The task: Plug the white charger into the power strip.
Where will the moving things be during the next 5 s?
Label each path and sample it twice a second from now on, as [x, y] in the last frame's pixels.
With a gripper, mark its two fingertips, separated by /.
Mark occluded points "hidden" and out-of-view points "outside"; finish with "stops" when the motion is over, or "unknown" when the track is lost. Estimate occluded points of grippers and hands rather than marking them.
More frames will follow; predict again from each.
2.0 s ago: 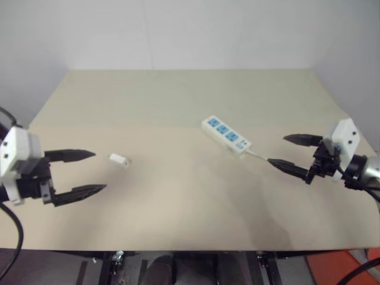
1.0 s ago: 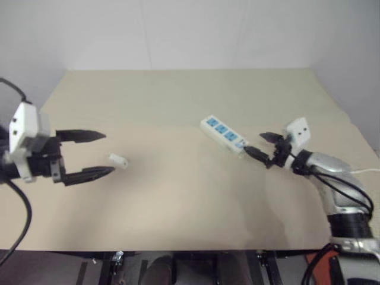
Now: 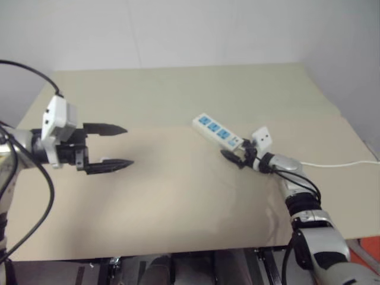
white power strip with blue sockets: [218, 133] [212, 136] [200, 156] [186, 187] [182, 187] [181, 188] [182, 190] stops
left gripper: [128, 131]/[135, 162] [126, 133]/[133, 163] [124, 132]/[130, 162] [117, 131]/[122, 160] [102, 135]/[103, 164] [102, 130]/[92, 158] [121, 144]/[104, 166] [122, 150]/[107, 170] [124, 156]/[109, 175] [124, 160]/[114, 173] [126, 163]/[122, 170]
right gripper: [236, 140]/[220, 151] [230, 140]/[216, 152] [221, 154]/[211, 172] [208, 174]/[204, 199] [204, 175]/[201, 199] [203, 176]/[200, 200] [204, 178]/[201, 202] stops

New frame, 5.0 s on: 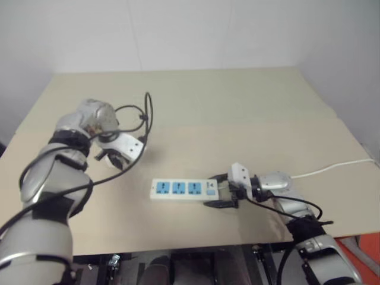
white charger: [116, 162] [172, 112] [191, 140] [207, 170] [204, 179] [197, 182] [194, 182] [192, 183] [192, 183] [192, 184] [190, 186]
left gripper: [126, 163]/[122, 170] [183, 104]/[182, 114] [199, 125]/[201, 135] [216, 158]/[217, 168] [214, 168]/[214, 179] [206, 172]/[207, 182] [203, 172]/[203, 182] [201, 173]/[201, 183] [201, 173]/[201, 183] [200, 174]/[201, 184] [198, 176]/[198, 187]

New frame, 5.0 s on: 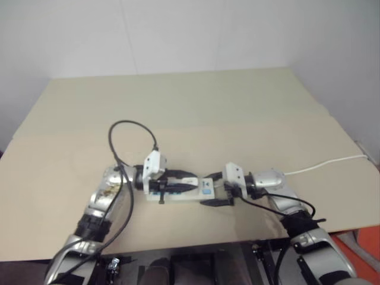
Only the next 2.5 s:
white charger: [190, 186] [190, 187] [189, 188] [193, 188] [194, 186] [199, 185]
left gripper: [198, 176]/[198, 187] [198, 179]/[199, 189] [197, 180]/[198, 191] [186, 180]/[187, 201] [176, 170]/[178, 194] [123, 154]/[127, 180]
right gripper: [203, 178]/[199, 202] [203, 179]/[199, 204] [202, 179]/[199, 204] [205, 179]/[202, 203] [204, 178]/[201, 205] [257, 170]/[255, 195]

